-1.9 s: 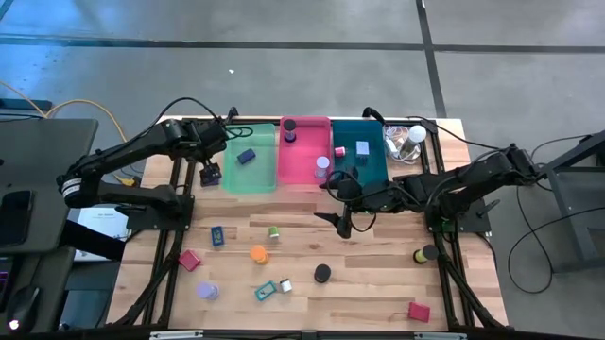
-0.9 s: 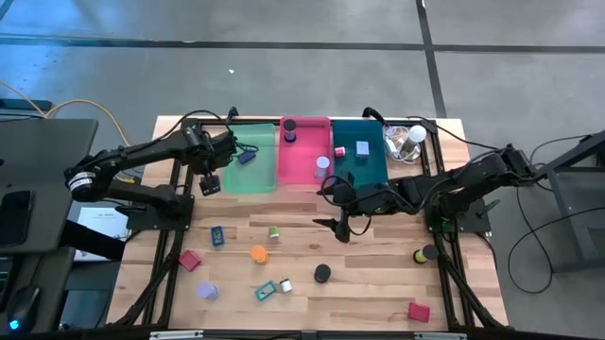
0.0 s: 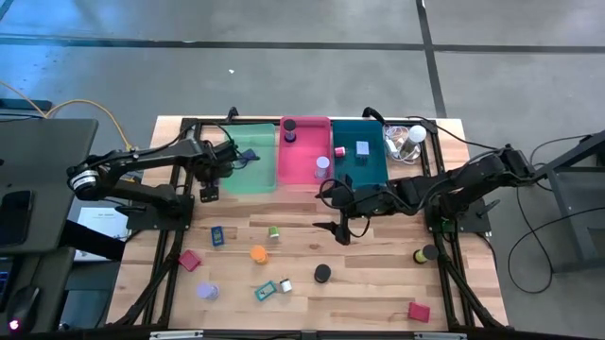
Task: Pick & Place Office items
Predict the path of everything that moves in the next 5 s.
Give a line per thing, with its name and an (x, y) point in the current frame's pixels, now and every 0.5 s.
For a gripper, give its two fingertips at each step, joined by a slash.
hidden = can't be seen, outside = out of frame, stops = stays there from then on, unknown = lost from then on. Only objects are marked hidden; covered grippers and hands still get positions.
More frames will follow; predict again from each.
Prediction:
dark blue box: (213, 177) hidden hidden hidden hidden hidden hidden hidden (243, 146) (243, 146) hidden
robot's left gripper: (209, 170)/(212, 189) (211, 172)/(211, 190) (210, 173)/(212, 190) (210, 177)/(211, 189) (204, 179)/(204, 186) (195, 161)/(197, 170) (237, 139)/(241, 147) (241, 135)/(245, 141) (238, 134)/(246, 144) (236, 132)/(243, 145) (246, 155)/(253, 169)
robot's right gripper: (312, 224)/(315, 199) (313, 226)/(314, 201) (314, 230)/(314, 204) (314, 230)/(314, 204) (315, 230)/(315, 205) (315, 230)/(316, 205) (312, 232)/(312, 207) (309, 236)/(310, 211) stops

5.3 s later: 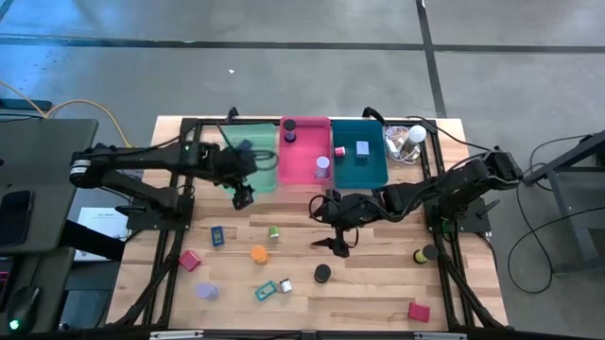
robot's left gripper: (249, 174)/(254, 190) (251, 190)/(256, 207) (253, 191)/(258, 209) (253, 191)/(258, 208) (254, 191)/(260, 208) (254, 191)/(260, 208) (257, 191)/(262, 209) (257, 190)/(262, 208) (257, 186)/(263, 203) stops
robot's right gripper: (311, 243)/(309, 219) (313, 246)/(309, 221) (310, 246)/(305, 220) (336, 253)/(333, 228) (374, 243)/(390, 226) (401, 249)/(420, 233) (414, 244)/(436, 231) (420, 246)/(440, 233) (420, 250)/(441, 238) (419, 256)/(439, 245) (417, 257)/(436, 245)

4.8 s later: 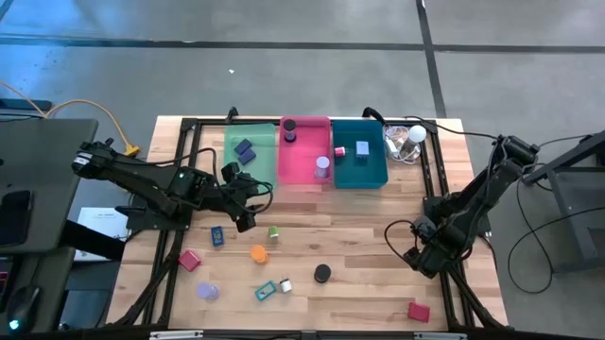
yellow thread spool with black ends: hidden hidden hidden hidden hidden (315, 153) hidden hidden hidden (320, 140) (320, 138)
robot's left gripper: (259, 186)/(264, 203) (260, 186)/(265, 204) (260, 186)/(265, 204) (260, 186)/(264, 204) (257, 190)/(260, 207) (255, 190)/(258, 208) (254, 192)/(256, 209) (253, 193)/(255, 211) (253, 193)/(256, 211) (252, 199)/(254, 217) (249, 202)/(250, 219)
robot's right gripper: (418, 257)/(437, 245) (419, 256)/(434, 247) (418, 254)/(427, 247) (383, 244)/(391, 236) (348, 201)/(353, 191) (318, 151)/(324, 141) (314, 131)/(321, 124) (319, 130)/(325, 124) (320, 136)/(326, 130) (322, 140)/(329, 132) (314, 138)/(324, 128)

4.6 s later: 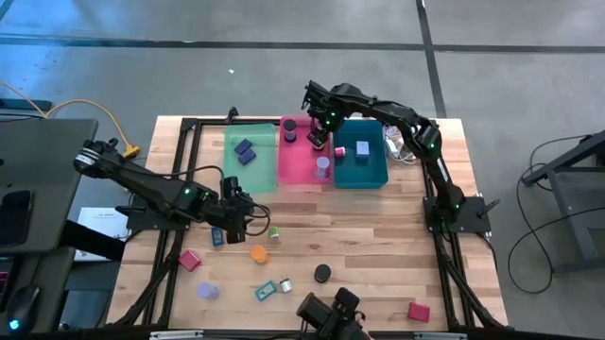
robot's left gripper: (251, 200)/(253, 218) (249, 202)/(250, 219) (248, 202)/(251, 219) (239, 227)/(237, 244) (220, 224)/(214, 241) (222, 220)/(212, 235) (220, 225)/(208, 239) (219, 226)/(207, 239) (224, 227)/(212, 238) stops
robot's right gripper: (320, 140)/(329, 131) (316, 137)/(325, 127) (317, 125)/(328, 114) (318, 165)/(326, 151) (315, 192)/(321, 175) (311, 213)/(316, 195) (318, 218)/(323, 200) (312, 221)/(316, 203) stops

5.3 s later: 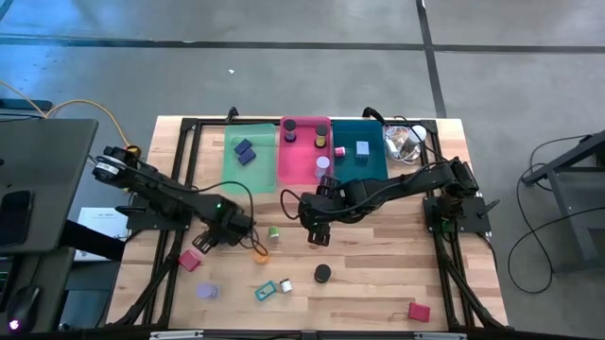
robot's left gripper: (223, 230)/(214, 239) (223, 228)/(218, 234) (219, 216)/(214, 223) (225, 184)/(219, 191) (245, 155)/(241, 163) (251, 160)/(248, 167) (252, 155)/(248, 168) (236, 154)/(234, 172) (230, 163)/(229, 183) stops
robot's right gripper: (309, 221)/(314, 204) (310, 222)/(314, 204) (310, 222)/(314, 204) (310, 223)/(314, 205) (312, 235)/(314, 216) (312, 237)/(315, 218) (318, 238)/(320, 220) (330, 242)/(332, 223) (351, 221)/(357, 204) (384, 259)/(393, 241) (387, 282)/(396, 261)

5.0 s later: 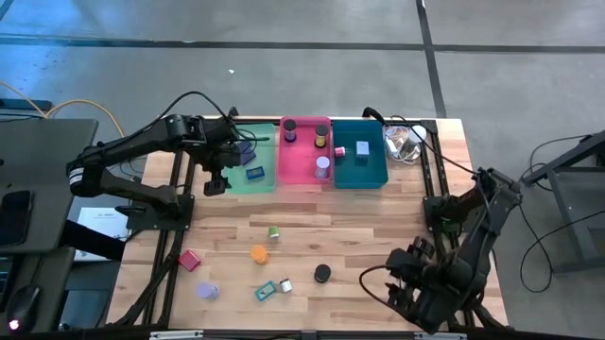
robot's left gripper: (232, 167)/(231, 186) (236, 167)/(234, 186) (238, 167)/(237, 186) (242, 165)/(242, 183) (246, 162)/(246, 181) stops
robot's right gripper: (387, 282)/(396, 261) (404, 297)/(413, 273) (414, 328)/(418, 303) (421, 321)/(425, 298) (419, 320)/(424, 298) (418, 313)/(424, 294) (416, 302)/(419, 290) (402, 295)/(405, 282) (397, 292)/(400, 279) (395, 290)/(397, 278) (384, 287)/(387, 275)

